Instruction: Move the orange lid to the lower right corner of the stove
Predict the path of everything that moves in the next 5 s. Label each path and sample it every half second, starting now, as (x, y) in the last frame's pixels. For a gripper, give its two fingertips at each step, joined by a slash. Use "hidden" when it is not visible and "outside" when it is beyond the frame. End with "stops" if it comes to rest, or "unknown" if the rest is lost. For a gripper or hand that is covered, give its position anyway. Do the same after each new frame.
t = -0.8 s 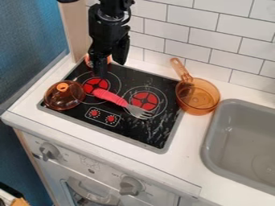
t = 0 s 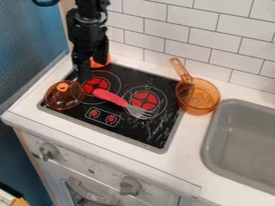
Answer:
orange transparent lid: (64, 95) (64, 95) (64, 95) (64, 95) (64, 95) (63, 90) (59, 82) (82, 92) (123, 114) (158, 137) (162, 144)
black robot gripper: (85, 81)/(104, 65) (64, 86)/(79, 70) (51, 95)/(65, 79) (51, 99)/(65, 84) (53, 95)/(64, 85) (53, 89)/(61, 80) (49, 80)/(57, 71) (72, 90)/(81, 80) (113, 111)/(124, 101) (149, 133)/(161, 123) (153, 140)/(166, 132)

